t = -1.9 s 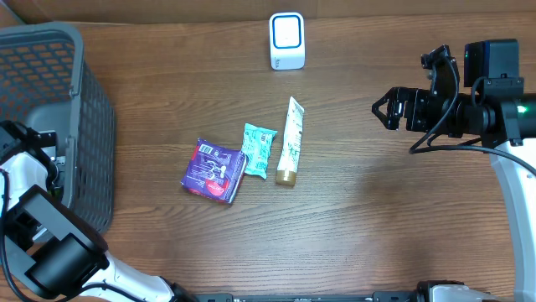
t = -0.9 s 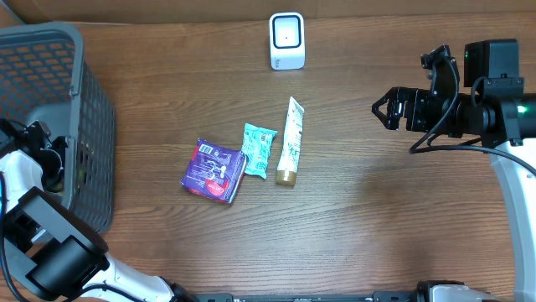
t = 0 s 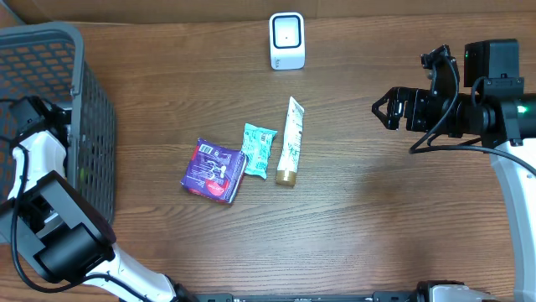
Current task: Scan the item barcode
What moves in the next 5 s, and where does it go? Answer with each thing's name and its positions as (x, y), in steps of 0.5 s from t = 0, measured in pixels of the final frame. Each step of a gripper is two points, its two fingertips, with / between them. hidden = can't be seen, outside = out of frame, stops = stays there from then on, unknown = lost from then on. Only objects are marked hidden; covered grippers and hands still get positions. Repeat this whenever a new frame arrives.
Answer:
green drink pouch: (71, 174) (71, 174) (71, 171) (70, 164) (50, 107) (34, 59) (124, 45) (248, 86) (304, 140) (324, 167) (324, 171)
robot's left gripper: (58, 157)/(100, 154) (68, 161)/(93, 159) (76, 160)/(85, 157) (67, 140)/(73, 137) (43, 100)/(47, 97) (18, 47)/(20, 45) (125, 37)/(126, 37) (253, 78)/(253, 78) (317, 134)/(318, 134) (312, 154)/(340, 157) (303, 107)/(344, 110)

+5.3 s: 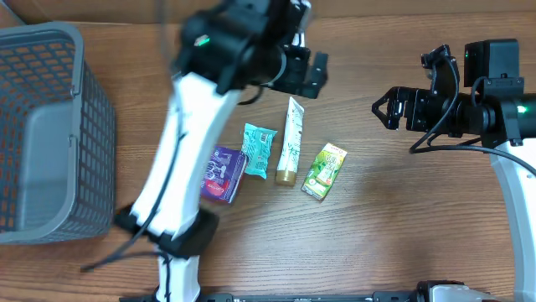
robot's left gripper: (270, 70)/(320, 79) (143, 73)/(205, 70) (56, 100)/(113, 76) (42, 102)/(99, 75) stops
robot's right gripper: (373, 109)/(412, 113) (373, 109)/(412, 113) (366, 109)/(400, 112) (350, 148)/(377, 163) (332, 166)/(347, 177) (333, 172)/(333, 172) (339, 161)/(339, 161) (337, 156)/(337, 156) (333, 157)/(333, 157) (332, 161)/(332, 161) (337, 154)/(357, 166)

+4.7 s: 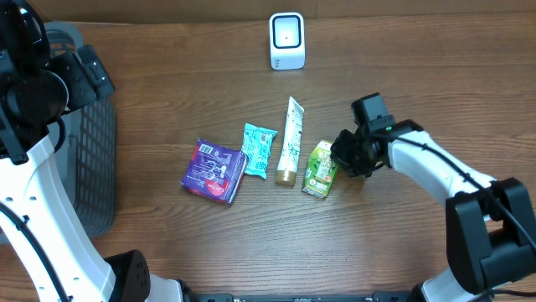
green drink pouch: (321, 169) (324, 170) (324, 170) (326, 170) (354, 169) (361, 170) (361, 169) (358, 167) (347, 167) (337, 134) (318, 86)
robot's right gripper: (334, 161)/(336, 162) (332, 146)/(357, 160) (324, 143)/(351, 149) (336, 155)/(347, 159) (368, 159)/(377, 166) (376, 151)/(392, 161) (372, 152)/(394, 169) (366, 158)/(376, 168) (353, 156)/(356, 158) (338, 120)/(338, 121) (320, 68)/(319, 68)

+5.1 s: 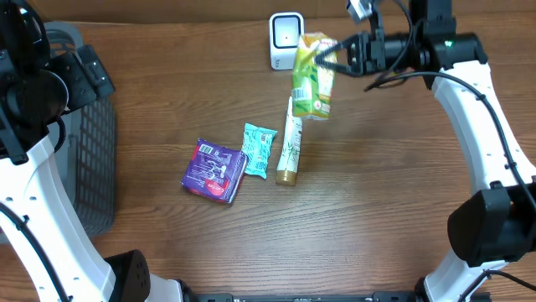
green drink pouch: (313, 76) (307, 42) (300, 8) (297, 25) (287, 13) (279, 23) hidden hidden (447, 139) (439, 149) (436, 148)
robot's right gripper: (315, 60)/(315, 60) (299, 57)/(301, 57) (308, 2)/(311, 1) (289, 25)/(290, 23) (279, 17)/(279, 15) (271, 27)/(271, 25) (274, 40)/(275, 38) (384, 66)/(386, 66) (460, 120)/(461, 122) (447, 129)/(460, 152) (405, 98)/(426, 119)

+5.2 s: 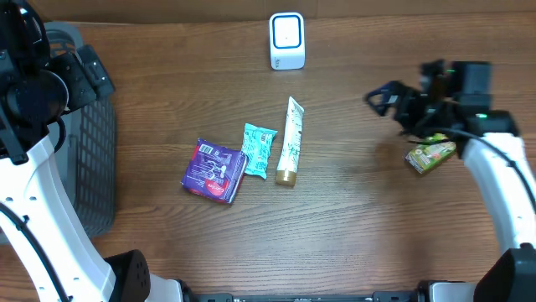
white tube with gold cap: (291, 142) (291, 142) (290, 141) (290, 141) (292, 142) (311, 139) (327, 134) (332, 130) (333, 130) (336, 135) (331, 139)
robot's right gripper: (361, 98)/(388, 113) (288, 126)/(317, 129) (289, 146)/(317, 148) (291, 143)/(320, 143) (281, 141)/(308, 139) (308, 147)/(332, 148) (323, 142)/(343, 141) (324, 131)/(341, 129) (327, 128)/(346, 128) (328, 147)/(341, 151) (305, 148)/(328, 153)

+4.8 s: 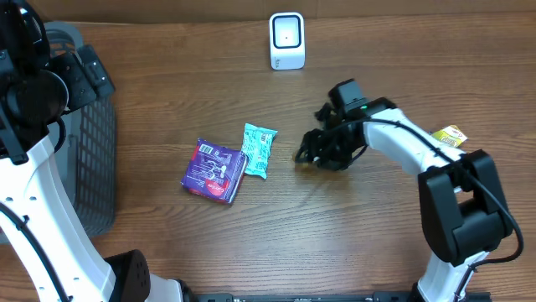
white tube with gold cap: (332, 139) (330, 139) (334, 146) (342, 159) (349, 172) (347, 172) (345, 173) (340, 170) (335, 164) stops
robot's right gripper: (297, 161)/(317, 165) (322, 119)/(348, 120) (324, 111)/(354, 111) (338, 122)/(367, 120) (341, 159)/(371, 157) (350, 163)/(381, 167) (353, 195)/(370, 199) (333, 206)/(350, 210) (309, 149)/(325, 155) (338, 129)/(366, 125) (333, 161)/(355, 151)

